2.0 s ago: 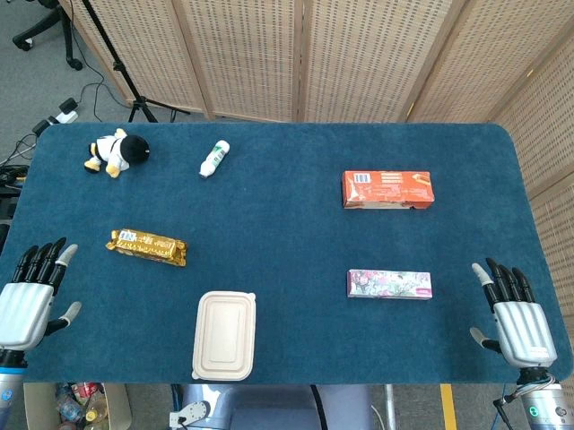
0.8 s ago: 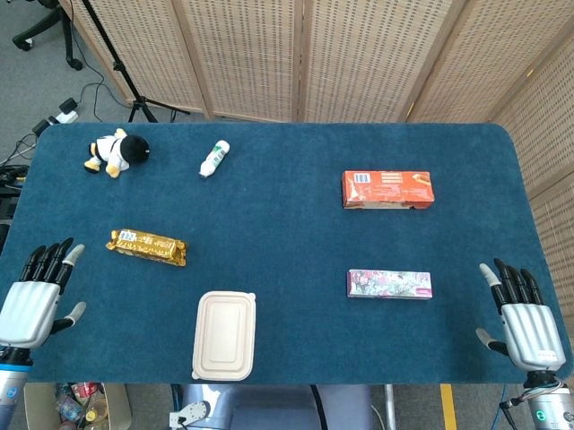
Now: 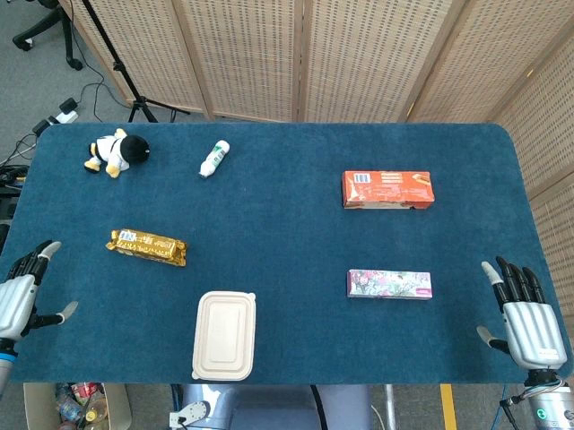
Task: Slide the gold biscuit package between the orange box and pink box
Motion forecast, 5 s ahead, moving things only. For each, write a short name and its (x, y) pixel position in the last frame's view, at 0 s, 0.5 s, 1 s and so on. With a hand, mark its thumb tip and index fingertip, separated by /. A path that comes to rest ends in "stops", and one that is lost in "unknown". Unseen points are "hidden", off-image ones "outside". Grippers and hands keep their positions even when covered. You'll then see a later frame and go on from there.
gold biscuit package: (147, 247) (147, 247) (147, 247) (147, 247) (147, 247) (147, 247) (147, 247) (149, 247) (158, 249) (180, 254) (200, 260)
left robot hand: (76, 303)/(60, 243) (90, 298)/(73, 247) (84, 282)/(67, 243) (93, 269)/(76, 236) (96, 259)/(79, 228) (100, 253)/(83, 224) (113, 252)/(97, 223) (124, 251)/(110, 224) (138, 254)/(125, 227) (156, 264)/(147, 236) (172, 275)/(166, 246)
right robot hand: (478, 327)/(483, 262) (476, 327)/(481, 262) (475, 328)/(478, 263) (473, 329)/(475, 264) (470, 330)/(472, 265) (469, 330)/(469, 267) (467, 331)/(467, 267) (464, 332)/(463, 268) (462, 333)/(459, 270) stops

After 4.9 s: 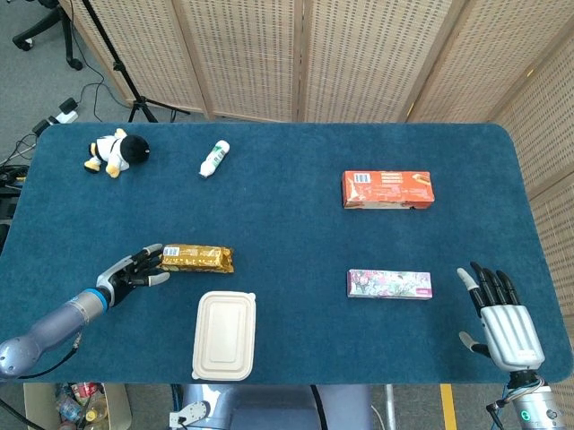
gold biscuit package: (196, 259) (219, 264) (234, 267) (246, 268) (264, 270) (275, 272) (288, 273) stops
left robot hand: (169, 274)/(161, 245) (187, 281)/(183, 251) (203, 284)/(200, 252) (217, 285)/(214, 253) (235, 289)/(232, 254) (248, 291)/(246, 255) (262, 293)/(260, 257) (254, 292)/(252, 251) (203, 280)/(199, 231) (145, 282)/(144, 226) (96, 298)/(99, 242)

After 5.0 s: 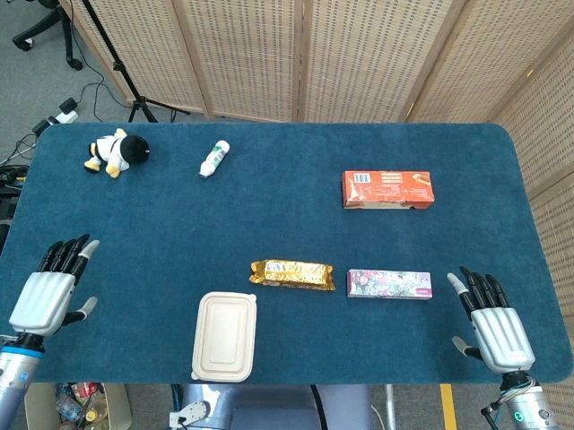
left robot hand: (96, 298)/(99, 242) (97, 319)/(100, 262) (101, 321)/(104, 264) (101, 320)/(102, 263) (99, 318)/(99, 262) (95, 316)/(93, 260) stops
right robot hand: (453, 338)/(448, 274) (451, 346)/(442, 285) (424, 357)/(404, 298) (391, 338)/(370, 281) (360, 322)/(339, 267) (337, 310)/(318, 256) (327, 308)/(310, 255) (320, 309)/(306, 256) (308, 310)/(293, 258) (299, 305)/(283, 252) (289, 300)/(273, 249)

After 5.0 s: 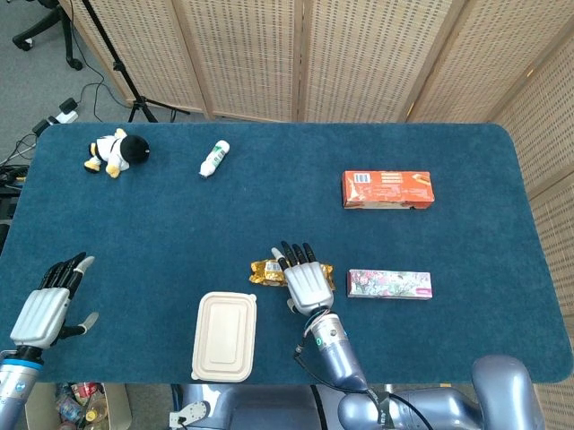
gold biscuit package: (292, 274) (292, 274) (293, 273) (299, 268) (304, 262) (304, 257) (304, 255) (310, 255) (316, 251) (326, 245) (328, 244)
left robot hand: (97, 314)/(93, 257) (99, 315)/(95, 259) (101, 316)/(97, 260) (103, 317)/(99, 262) (104, 318)/(101, 263) (104, 319)/(102, 264) (106, 320)/(104, 265) (108, 321)/(106, 266) (109, 322)/(108, 266) stops
right robot hand: (289, 300)/(273, 249) (278, 289)/(264, 238) (269, 281)/(262, 231) (284, 275)/(271, 225) (290, 269)/(275, 219) (286, 261)/(271, 212) (289, 262)/(275, 214) (306, 265)/(293, 216) (317, 263)/(305, 215) (327, 257)/(317, 211) (333, 260)/(323, 213)

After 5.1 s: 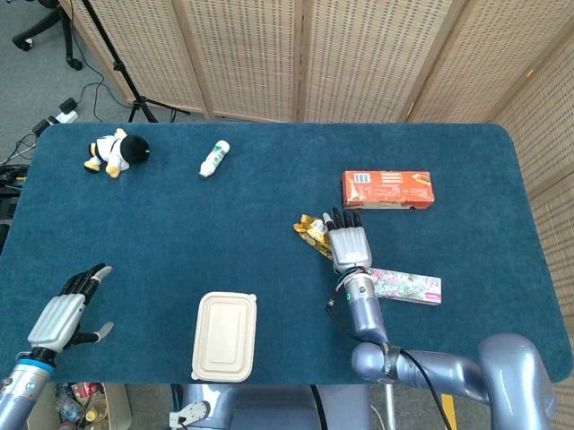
right robot hand: (334, 261)/(324, 214) (346, 259)/(338, 213) (342, 255)/(333, 209) (342, 248)/(332, 201) (343, 245)/(334, 196) (348, 245)/(338, 195) (338, 252)/(322, 205) (308, 261)/(288, 222) (300, 262)/(280, 231) (296, 259)/(274, 235) (294, 255)/(272, 237)

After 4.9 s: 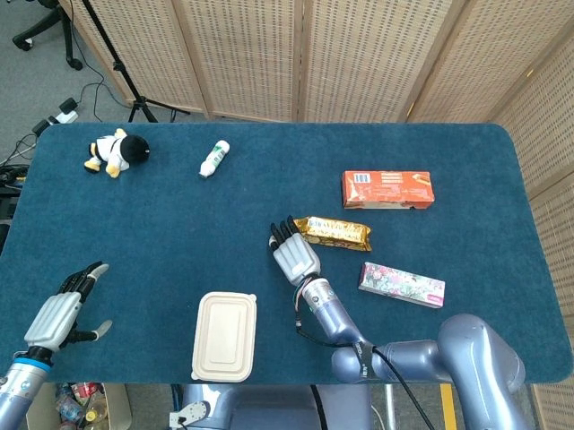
gold biscuit package: (332, 233) (332, 233) (332, 233) (336, 235) (347, 239) (357, 243) (364, 245) (366, 246) stops
right robot hand: (293, 256)/(271, 238) (298, 248)/(277, 231) (307, 241)/(289, 222) (316, 241)/(300, 222) (326, 244)/(310, 225) (336, 246)/(321, 228) (342, 250)/(326, 232) (343, 251)/(329, 235) (342, 251)/(328, 236) (338, 249)/(324, 233) (321, 246)/(306, 231)

